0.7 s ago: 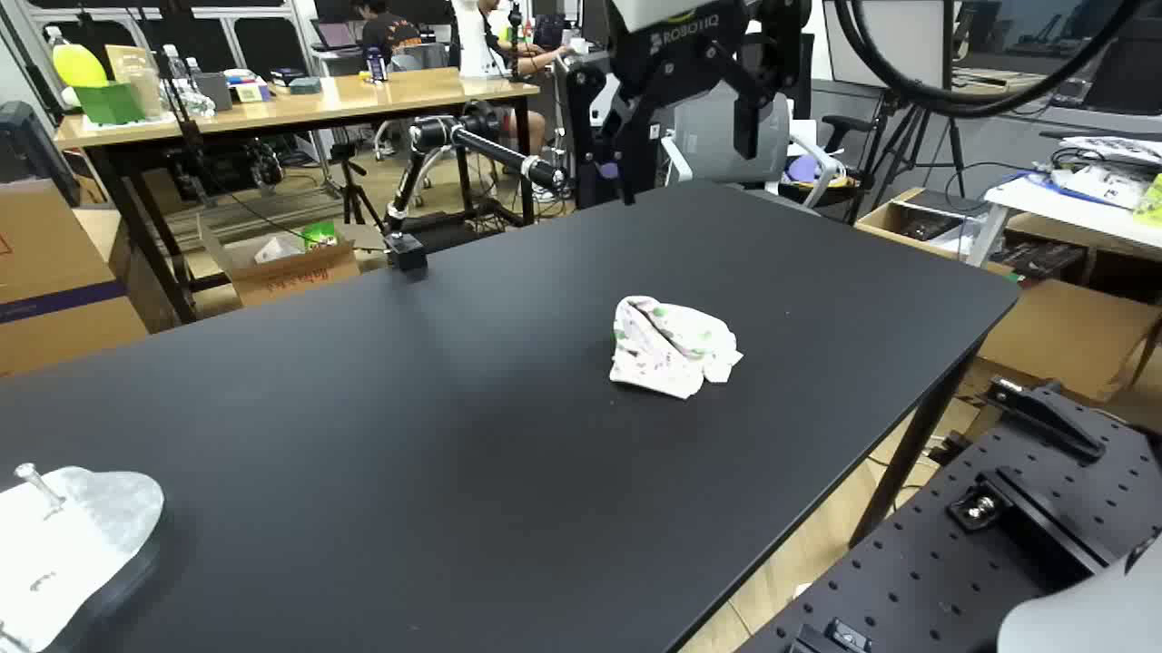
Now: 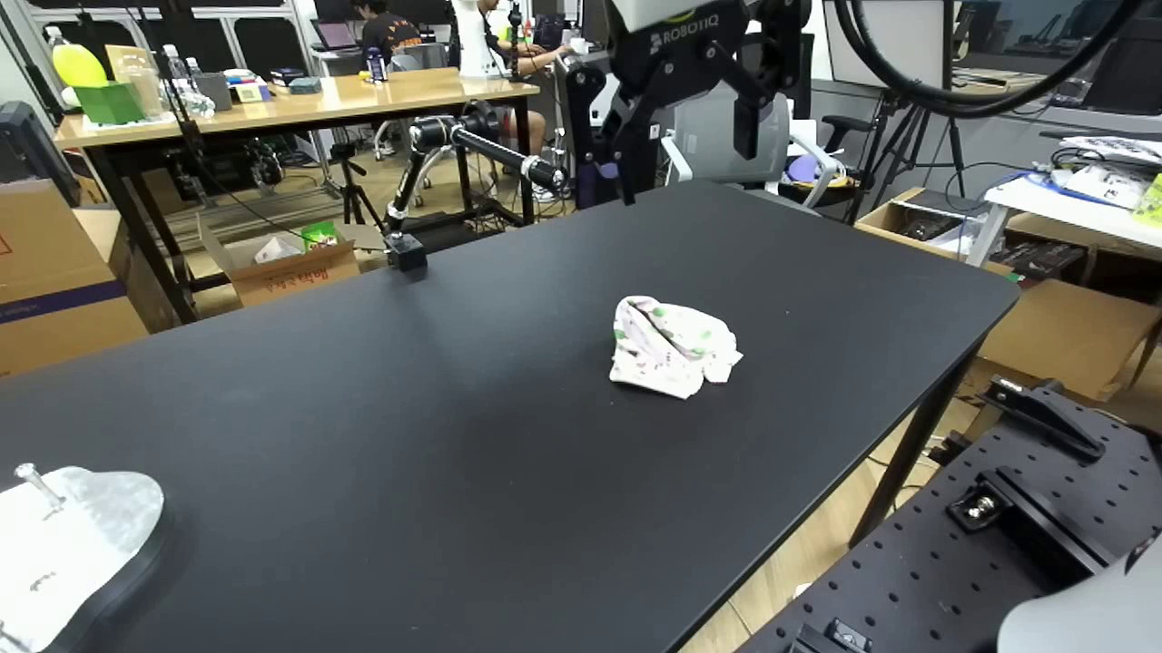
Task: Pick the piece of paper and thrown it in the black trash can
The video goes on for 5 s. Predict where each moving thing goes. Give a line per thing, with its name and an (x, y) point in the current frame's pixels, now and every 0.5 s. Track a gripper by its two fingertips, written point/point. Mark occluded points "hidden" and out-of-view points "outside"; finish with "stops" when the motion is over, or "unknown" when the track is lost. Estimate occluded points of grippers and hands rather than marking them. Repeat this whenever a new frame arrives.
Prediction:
white crumpled sheet with green print: (672, 346) (672, 346) (672, 346) (672, 346) (672, 347) (672, 348) (673, 349) (673, 350) (672, 348) (644, 294) (666, 140)
gripper: (736, 152)/(629, 194) (741, 146)/(637, 190) (741, 136)/(659, 180) (742, 159)/(663, 198) (754, 187)/(685, 223) (704, 235)/(651, 269) (669, 263)/(628, 297) (645, 303)/(626, 320) (636, 308)/(635, 309) (651, 227)/(650, 228) (673, 58)/(671, 59)

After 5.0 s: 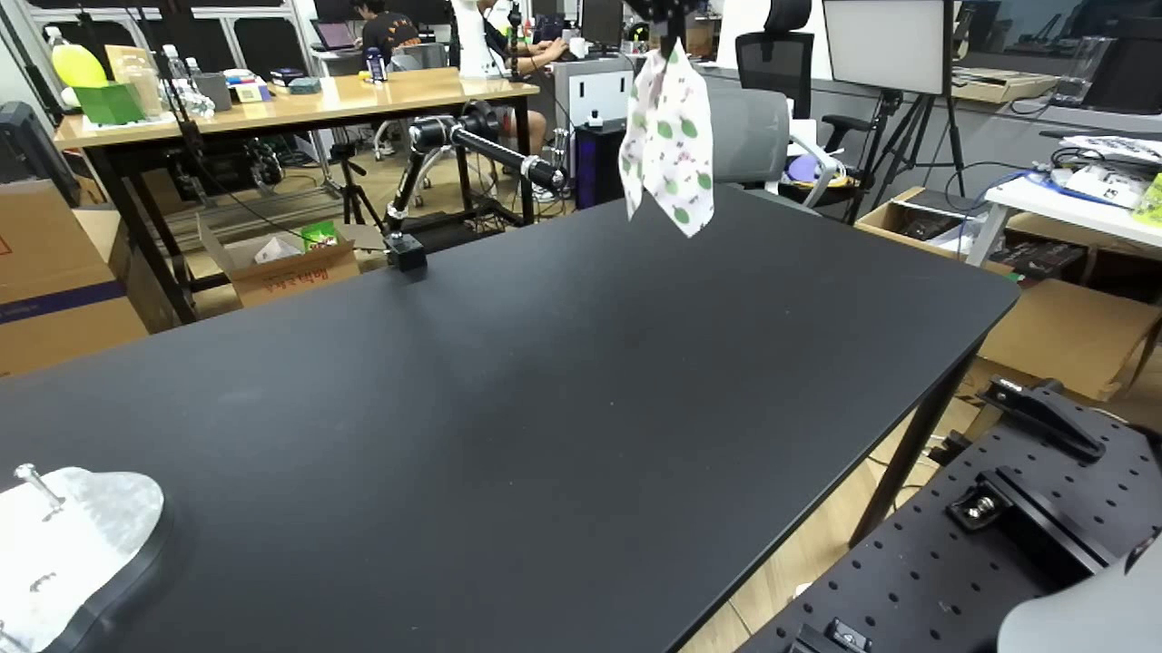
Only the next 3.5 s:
white crumpled sheet with green print: (666, 140) (653, 95) (616, 88) (571, 122) (564, 133) stops
gripper: (673, 58)/(671, 59) outside outside/(611, 1) (534, 65)/(532, 66) (505, 106)/(502, 106) (505, 116)/(486, 123) (510, 82)/(452, 105) (495, 48)/(419, 76)

